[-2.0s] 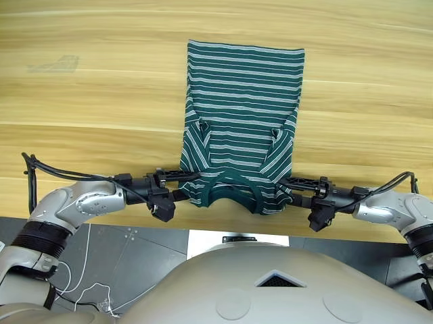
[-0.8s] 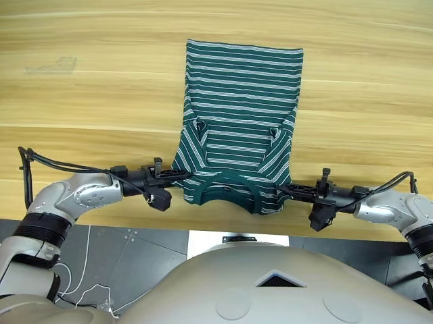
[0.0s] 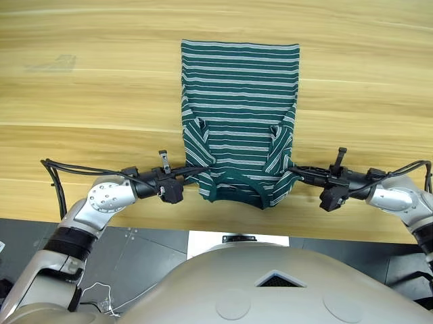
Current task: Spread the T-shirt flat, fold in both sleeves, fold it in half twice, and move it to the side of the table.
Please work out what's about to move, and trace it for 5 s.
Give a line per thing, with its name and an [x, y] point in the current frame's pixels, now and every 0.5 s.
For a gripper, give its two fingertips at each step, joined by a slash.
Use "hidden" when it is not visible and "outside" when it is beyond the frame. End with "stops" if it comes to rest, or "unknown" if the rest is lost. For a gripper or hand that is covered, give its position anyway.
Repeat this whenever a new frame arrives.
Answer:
green striped T-shirt: [239, 122] [239, 136] [237, 96] [234, 93] [231, 90] [233, 89] [245, 98] [254, 138] [249, 137] [246, 133] [243, 132]
left gripper: [208, 168]/[207, 170] [205, 180]/[202, 184] [193, 91]/[195, 94] [143, 85]/[157, 80] [94, 78]/[119, 66] [106, 74]/[140, 59] [114, 70]/[157, 59] [154, 86]/[196, 101] [168, 90]/[200, 125] [160, 76]/[188, 111] [152, 53]/[182, 92]
right gripper: [288, 169]/[288, 171] [302, 171]/[302, 175] [292, 51]/[290, 54] [301, 50]/[285, 60] [309, 49]/[280, 66] [281, 61]/[250, 77] [276, 76]/[247, 94] [278, 112]/[253, 134] [273, 112]/[247, 135] [269, 109]/[244, 131] [274, 106]/[246, 129]

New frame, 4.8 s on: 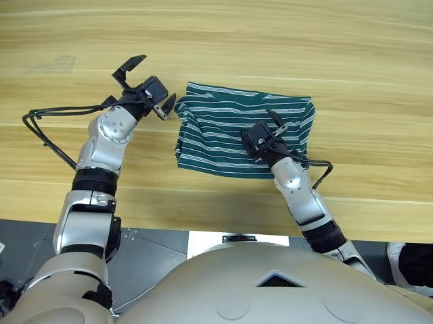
green striped T-shirt: [244, 132] [243, 132] [241, 133] [234, 127] [223, 111] [223, 97] [223, 89] [226, 96] [232, 114] [234, 130] [232, 124]
left gripper: [147, 55]/[175, 93] [161, 49]/[192, 90] [168, 31]/[203, 69] [151, 24]/[192, 58] [140, 26]/[185, 56] [130, 30]/[174, 56] [126, 36]/[166, 63] [136, 59]/[171, 89] [147, 94]/[182, 121] [153, 118]/[193, 140] [188, 121]/[228, 148]
right gripper: [267, 109]/[242, 131] [284, 100]/[251, 126] [293, 153]/[272, 182] [291, 150]/[274, 176] [288, 99]/[271, 124] [304, 83]/[278, 94] [319, 80]/[289, 81] [328, 89]/[299, 86] [317, 97]/[288, 100] [296, 116]/[267, 131] [299, 119]/[268, 131]

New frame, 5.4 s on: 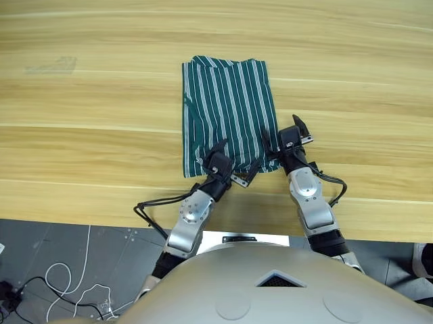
green striped T-shirt: [229, 118] [229, 115] [230, 110] [231, 112] [231, 109] [229, 111] [233, 113] stops
left gripper: [227, 139]/[260, 159] [188, 137]/[222, 155] [139, 130]/[179, 140] [166, 120]/[203, 135] [191, 115]/[229, 122] [150, 121]/[189, 124] [118, 112]/[159, 113] [144, 113]/[172, 141] [186, 125]/[187, 154] [201, 128]/[199, 157] [210, 122]/[206, 151]
right gripper: [294, 115]/[262, 126] [292, 113]/[261, 124] [293, 112]/[262, 124] [294, 110]/[264, 122] [294, 109]/[263, 121] [293, 110]/[263, 122] [319, 99]/[284, 111] [352, 87]/[319, 107] [316, 130]/[305, 150] [293, 137]/[285, 156] [278, 144]/[273, 163]

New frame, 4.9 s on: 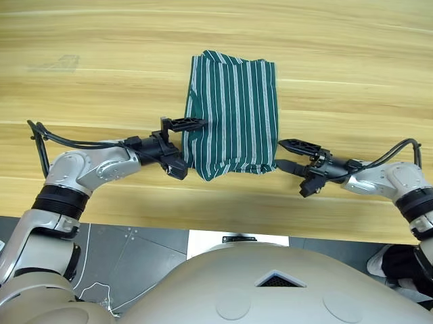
left gripper: [208, 122]/[205, 151] [216, 122]/[211, 151] [221, 121]/[216, 150] [223, 120]/[218, 149] [226, 117]/[220, 146] [228, 118]/[223, 146] [230, 123]/[225, 144] [229, 137]/[226, 144] [229, 140]/[226, 144] [226, 138]/[223, 141] [218, 136]/[216, 139]
right gripper: [278, 142]/[273, 161] [276, 146]/[271, 166] [279, 143]/[273, 162] [291, 143]/[288, 156] [292, 143]/[290, 158] [284, 133]/[281, 150] [282, 136]/[281, 146] [281, 135]/[283, 141] [281, 135]/[283, 140] [280, 134]/[282, 140] [277, 138]/[279, 143]

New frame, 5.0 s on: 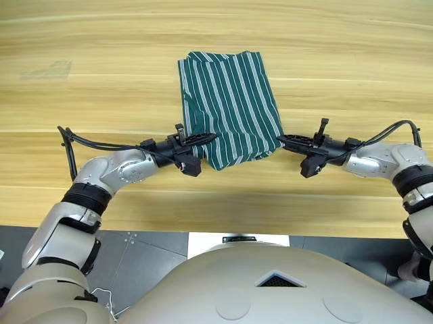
green striped T-shirt: [229, 109] [236, 149] [233, 138] [228, 114] [218, 103] [205, 94] [204, 91] [205, 90] [202, 88] [197, 84] [196, 84]
left gripper: [218, 136]/[216, 139] [220, 176]/[219, 179] [206, 152]/[206, 155] [191, 110]/[196, 116] [171, 103]/[177, 106] [146, 109]/[150, 103] [165, 89]/[178, 101] [213, 77]/[230, 104] [200, 67]/[218, 88] [164, 43]/[191, 54] [141, 0]/[181, 1]
right gripper: [277, 138]/[279, 143] [278, 179]/[280, 183] [276, 139]/[275, 144] [267, 93]/[257, 106] [268, 83]/[250, 101] [275, 83]/[252, 100] [271, 85]/[247, 101] [275, 82]/[250, 99] [279, 81]/[254, 97] [281, 82]/[255, 95] [255, 88]/[231, 103]

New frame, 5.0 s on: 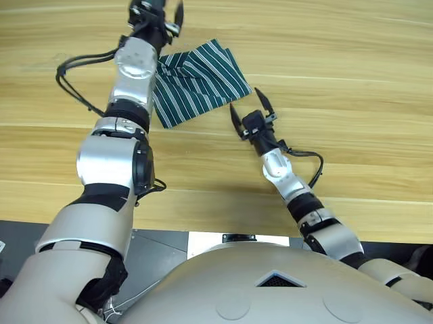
green striped T-shirt: [196, 84] [196, 84] [220, 85] [243, 87] [259, 118] [258, 120] [260, 118] [270, 109] [275, 106] [280, 104] [311, 95]
left gripper: [141, 0]/[181, 1] [93, 45]/[117, 33] [100, 53]/[124, 40] [107, 61]/[131, 48] [113, 88]/[138, 76] [116, 89]/[142, 79] [126, 82]/[153, 72] [127, 86]/[153, 77] [121, 89]/[146, 79] [115, 92]/[140, 81] [108, 96]/[132, 83]
right gripper: [255, 88]/[231, 103] [226, 35]/[205, 65] [260, 61]/[236, 84] [293, 87]/[266, 102] [284, 125]/[261, 148] [248, 104]/[228, 136] [242, 107]/[227, 131] [256, 100]/[240, 119] [272, 89]/[252, 103] [288, 78]/[265, 86] [329, 65]/[303, 75]

